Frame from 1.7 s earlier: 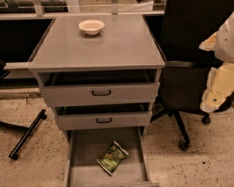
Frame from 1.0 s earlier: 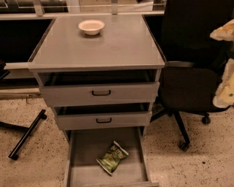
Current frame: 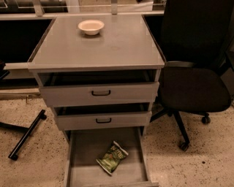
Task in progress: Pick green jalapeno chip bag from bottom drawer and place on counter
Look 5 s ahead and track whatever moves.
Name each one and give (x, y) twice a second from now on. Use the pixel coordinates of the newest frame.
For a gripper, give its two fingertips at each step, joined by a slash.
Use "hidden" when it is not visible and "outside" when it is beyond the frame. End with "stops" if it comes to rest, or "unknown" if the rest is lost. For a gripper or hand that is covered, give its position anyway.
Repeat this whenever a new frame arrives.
robot gripper with cream fingers: outside (192, 68)/(180, 146) (190, 68)/(177, 146) (173, 78)/(162, 149) (139, 109)/(129, 164) (131, 115)/(119, 164) (128, 117)/(115, 164) (126, 116)/(113, 161) (122, 116)/(112, 153) (124, 123)/(112, 157) (123, 125)/(112, 159)

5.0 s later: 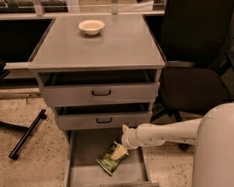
green jalapeno chip bag: (113, 158) (113, 158) (113, 158) (113, 158) (113, 158) (113, 158) (112, 158) (111, 159) (110, 160) (109, 166) (109, 165)
robot gripper with cream fingers: (123, 125)/(112, 159) (121, 126)/(110, 158) (119, 133)/(108, 163) (117, 143)/(107, 171) (114, 149)/(104, 175) (113, 152)/(103, 178) (112, 156)/(103, 173) (110, 159)/(104, 168) (108, 161)/(105, 167) (107, 167)/(104, 172) (106, 165)/(103, 170)

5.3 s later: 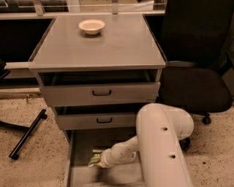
green jalapeno chip bag: (102, 159) (92, 153) (90, 151) (91, 147) (94, 146) (96, 144) (97, 140) (96, 119) (99, 104) (99, 99) (103, 81)
robot gripper with cream fingers: (99, 160)/(97, 164) (89, 154)/(87, 159) (87, 152)/(84, 157) (88, 148)/(85, 153) (90, 147)/(87, 153) (93, 145)/(90, 151) (93, 141)/(90, 147) (92, 121)/(90, 127) (95, 107)/(92, 112) (95, 102)/(93, 107) (99, 84)/(96, 89)

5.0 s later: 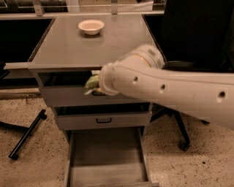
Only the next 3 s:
green jalapeno chip bag: (103, 81) (104, 60) (105, 38) (108, 30) (114, 49) stops
robot gripper with cream fingers: (99, 84)/(96, 89) (101, 62)/(99, 67) (104, 40)/(102, 45) (107, 31)/(106, 35) (113, 47)/(111, 51) stops

